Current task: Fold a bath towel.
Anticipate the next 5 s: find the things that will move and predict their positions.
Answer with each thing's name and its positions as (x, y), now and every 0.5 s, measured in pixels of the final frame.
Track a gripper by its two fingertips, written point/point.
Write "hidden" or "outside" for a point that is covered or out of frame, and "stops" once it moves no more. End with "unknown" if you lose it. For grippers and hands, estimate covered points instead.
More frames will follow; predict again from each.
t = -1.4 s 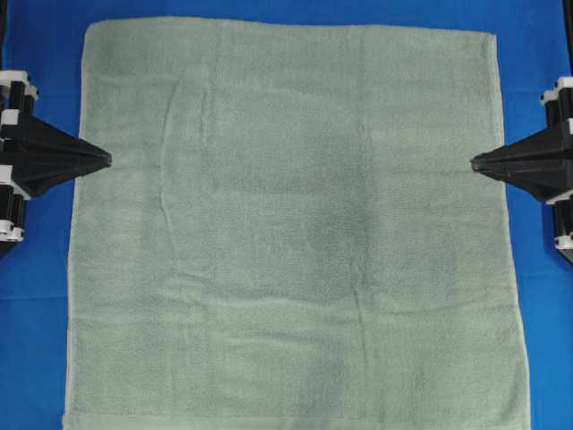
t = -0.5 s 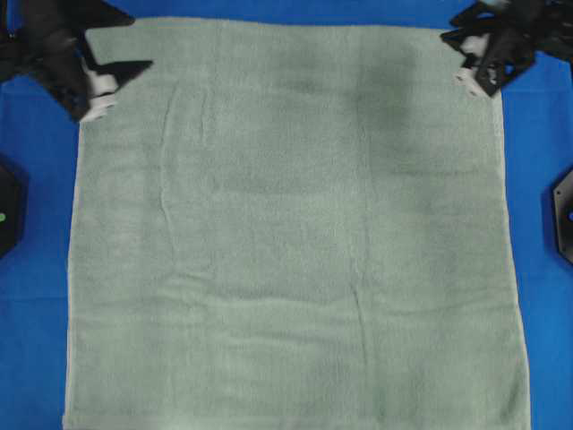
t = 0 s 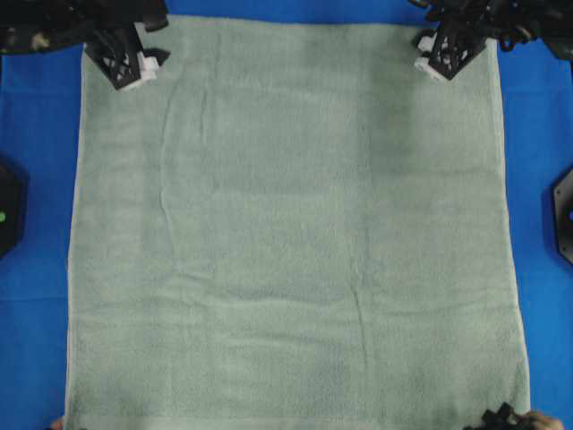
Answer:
pale green bath towel: (294, 228) (294, 239) (294, 251) (294, 267) (294, 298) (294, 317) (294, 322) stops
robot's left gripper: (157, 4)/(177, 57) (153, 28)/(161, 46) (145, 33)/(148, 41) (137, 155)/(139, 164) (132, 306)/(132, 314) (127, 415)/(124, 425) (127, 418)/outside (112, 403)/outside (135, 256)/(130, 302) (136, 225)/(137, 265) (135, 246)/(136, 258)
robot's right gripper: (410, 46)/(433, 5) (417, 33)/(429, 12) (439, 23)/(448, 9) (449, 143)/(457, 127) (460, 309)/(464, 293) (448, 427)/(449, 407) outside/(449, 411) outside/(451, 375) (431, 260)/(454, 213) (439, 232)/(460, 190) (441, 246)/(448, 228)

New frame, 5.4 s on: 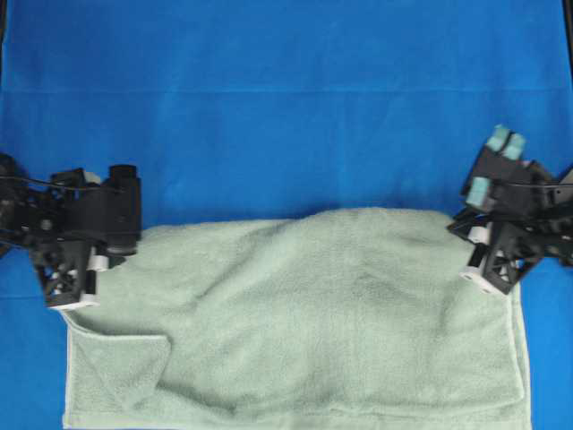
pale green bath towel: (295, 322) (288, 278) (322, 224) (378, 221) (422, 242) (322, 215) (277, 199) (271, 195) stops
robot's left gripper: (129, 254)/(128, 267) (86, 238)/(83, 254) (117, 322)/(109, 341) (192, 396)/(185, 416) outside (169, 329)/(167, 345) (121, 249)/(123, 261) (108, 218)/(114, 269) (95, 195)/(98, 246) (111, 209)/(110, 263) (112, 209)/(110, 263)
robot's right gripper: (445, 234)/(454, 215) (485, 241)/(494, 214) (506, 72)/(530, 51) outside outside outside outside outside (383, 11)/outside (382, 31)/outside (384, 33)/(404, 10)

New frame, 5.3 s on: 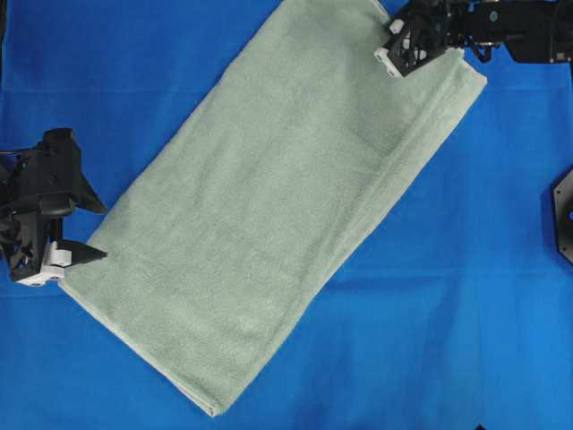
pale green bath towel: (269, 193) (265, 195) (244, 219) (232, 233) (232, 233) (232, 233) (232, 233) (236, 230) (255, 215) (274, 194) (286, 173)
robot's left gripper: (112, 209)/(109, 262) (111, 209)/(109, 262) (112, 209)/(109, 262) (111, 215)/(107, 269) (111, 217)/(106, 270) (116, 256)/(90, 311) (132, 310)/(93, 355) (166, 310)/(132, 351) (162, 307)/(154, 317) (258, 195)/(251, 206) (328, 126)/(322, 137)
robot's right gripper: (386, 37)/(399, 22) (341, 81)/(355, 63) (268, 194)/(280, 174) (252, 207)/(264, 187) (238, 216)/(267, 171) (292, 181)/(325, 128) (350, 160)/(384, 112) (358, 165)/(392, 117) (360, 165)/(393, 118) (365, 167)/(398, 119) (384, 167)/(417, 120)

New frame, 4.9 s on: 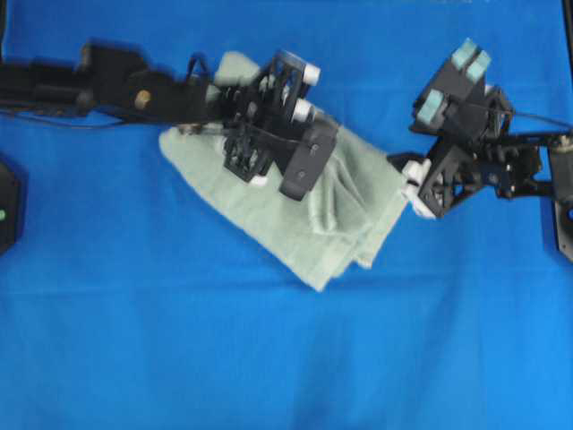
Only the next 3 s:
robot's left gripper: (323, 129)/(318, 140) (331, 110)/(306, 154) (326, 42)/(297, 93) (279, 64)/(262, 130) (173, 109)/(170, 187) (79, 120)/(74, 193) (75, 142)/(70, 207)
robot's right gripper: (382, 167)/(415, 120) (388, 166)/(421, 119) (387, 173)/(419, 125) (390, 162)/(419, 109) (434, 159)/(447, 85) (509, 160)/(520, 90) (504, 174)/(512, 115)

